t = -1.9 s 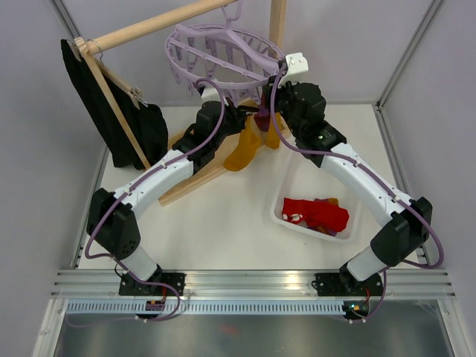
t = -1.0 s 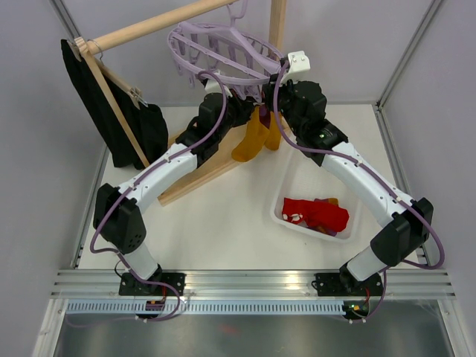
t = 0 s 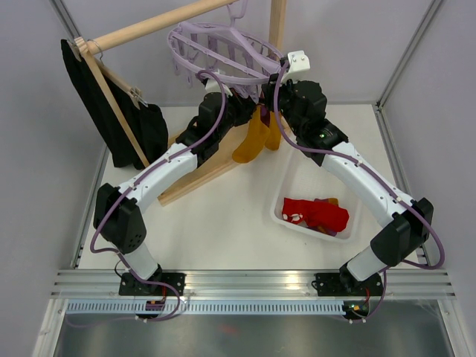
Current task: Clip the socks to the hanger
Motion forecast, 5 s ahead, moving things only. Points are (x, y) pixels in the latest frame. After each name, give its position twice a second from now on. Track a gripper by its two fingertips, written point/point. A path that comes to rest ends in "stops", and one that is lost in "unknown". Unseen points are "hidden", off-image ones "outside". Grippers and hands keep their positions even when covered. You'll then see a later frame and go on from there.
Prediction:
robot's left gripper: (254, 104)/(254, 104) (252, 111)/(252, 111) (247, 116)/(247, 116) (253, 112)/(253, 112) (254, 107)/(254, 107) stops

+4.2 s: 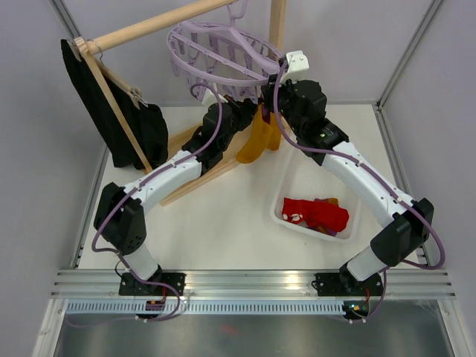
mustard sock with striped cuff: (256, 135) (256, 135) (257, 136) (257, 137) (257, 138) (257, 137) (258, 136) (259, 136) (261, 137) (259, 140) (251, 146)
robot's left gripper: (255, 105)/(255, 105) (254, 106)/(254, 106) (256, 105)/(256, 105) (259, 104)/(259, 104) (257, 111)/(257, 111) (257, 108)/(257, 108) (257, 106)/(257, 106) (258, 102)/(258, 102) (258, 104)/(258, 104) (262, 117)/(262, 117) (252, 105)/(252, 105)
robot's right gripper: (263, 86)/(270, 85) (264, 86)/(270, 85) (264, 86)/(270, 85) (264, 86)/(270, 85) (264, 86)/(270, 84) (264, 86)/(270, 85) (264, 86)/(270, 85) (264, 86)/(270, 85) (263, 86)/(270, 85) (264, 89)/(270, 87) (278, 82)/(284, 81)

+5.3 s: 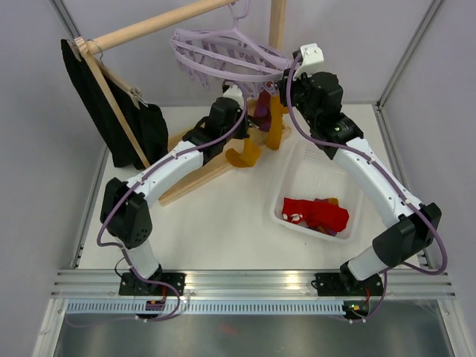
mustard sock with striped cuff: (246, 149) (238, 142) stops
robot's left gripper: (248, 125)/(248, 125) (243, 115)/(243, 115) (237, 111)/(237, 111) stops
robot's right gripper: (279, 82)/(285, 81) (276, 82)/(281, 81) (276, 88)/(282, 86) (287, 94)/(295, 92) (295, 90)/(310, 88) (291, 83)/(310, 77) (284, 84)/(301, 77) (281, 79)/(297, 73) (279, 76)/(294, 70) (279, 76)/(293, 71) (277, 79)/(289, 74)

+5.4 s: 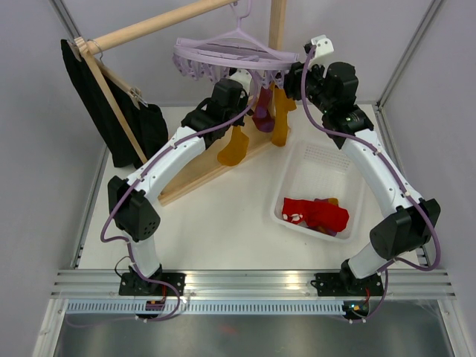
mustard sock with striped cuff: (236, 141) (239, 148) (242, 156) (253, 148) (255, 137) stops
robot's left gripper: (239, 112)/(239, 112) (240, 112)/(240, 112) (249, 133)/(249, 133) (256, 121)/(256, 121) (254, 107)/(254, 107) (254, 104)/(254, 104) stops
robot's right gripper: (280, 77)/(289, 74) (283, 75)/(288, 73) (278, 79)/(284, 78) (272, 84)/(277, 83) (267, 86)/(272, 85) stops

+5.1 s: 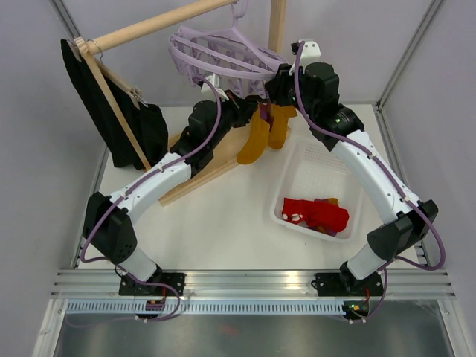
mustard sock with striped cuff: (255, 134) (257, 134) (264, 137) (271, 139) (270, 139) (269, 136) (268, 132) stops
robot's left gripper: (256, 102)/(256, 102) (256, 101)/(256, 101) (265, 105)/(265, 105) (269, 107)/(269, 107) (269, 105)/(269, 105) (270, 106)/(270, 106) (270, 103)/(270, 103) stops

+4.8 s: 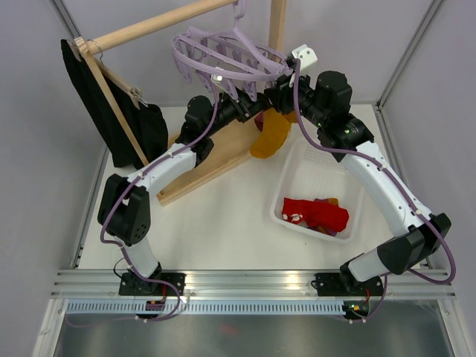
mustard sock with striped cuff: (271, 131) (271, 130) (271, 131) (271, 133) (264, 134) (244, 125) (269, 130) (247, 125) (268, 127) (249, 127) (260, 127)
red Christmas sock: (315, 214) (315, 214) (315, 214) (315, 214) (315, 214) (315, 214) (315, 214) (313, 215) (307, 198) (308, 163) (311, 165)
purple and orange sock: (324, 218) (324, 218) (324, 218) (324, 218) (324, 218) (324, 218) (324, 218) (324, 218) (316, 205) (316, 169) (318, 173)
white plastic basket: (318, 190) (318, 190) (318, 190) (318, 190) (318, 190) (318, 190) (318, 190) (318, 190) (317, 178) stops
robot's left gripper: (271, 100)/(271, 100) (271, 99)/(271, 99) (272, 99)/(272, 99) (272, 99)/(272, 99) (261, 133)/(264, 131) (230, 159)/(236, 157) (220, 163)/(227, 162) stops
robot's right gripper: (266, 90)/(272, 87) (266, 90)/(272, 87) (269, 90)/(274, 87) (268, 91)/(276, 86) (268, 96)/(290, 87) (291, 135)/(314, 138) (322, 188)/(345, 202) (316, 203)/(335, 220) (322, 205)/(322, 205) (323, 158)/(324, 158) (317, 150)/(336, 160)

